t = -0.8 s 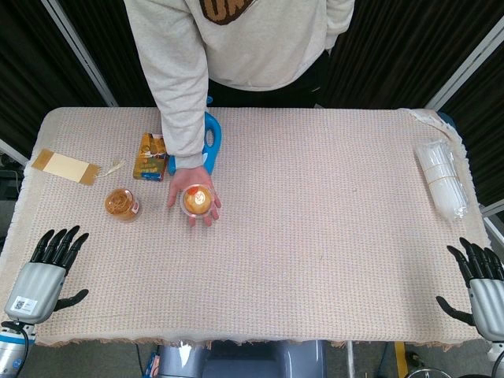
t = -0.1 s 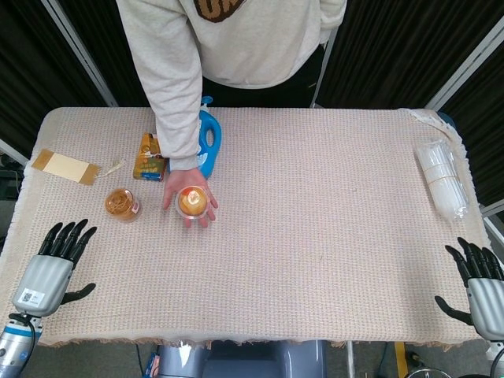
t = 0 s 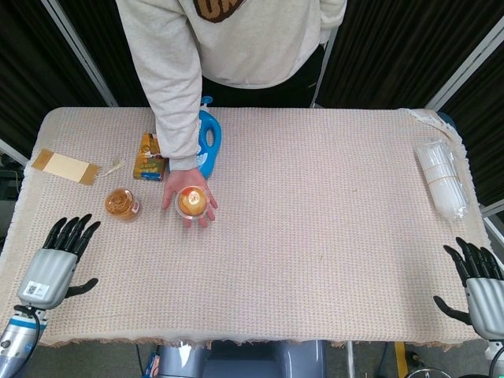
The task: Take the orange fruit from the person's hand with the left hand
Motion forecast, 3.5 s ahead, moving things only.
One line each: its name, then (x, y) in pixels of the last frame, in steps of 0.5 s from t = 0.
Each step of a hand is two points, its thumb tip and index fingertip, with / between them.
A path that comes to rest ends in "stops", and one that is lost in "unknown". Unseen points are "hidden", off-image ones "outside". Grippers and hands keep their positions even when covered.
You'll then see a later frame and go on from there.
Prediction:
orange fruit jelly cup: (191, 202) (190, 201) (189, 201) (187, 203) (185, 201) (169, 216) (150, 254) (148, 265)
left robot hand: (98, 280)/(100, 222) (144, 249)/(151, 197) (184, 226)/(193, 178) (189, 218)/(196, 184) (191, 212)/(196, 184) (171, 230)/(177, 204) (150, 267)/(157, 243) (146, 277)/(159, 235)

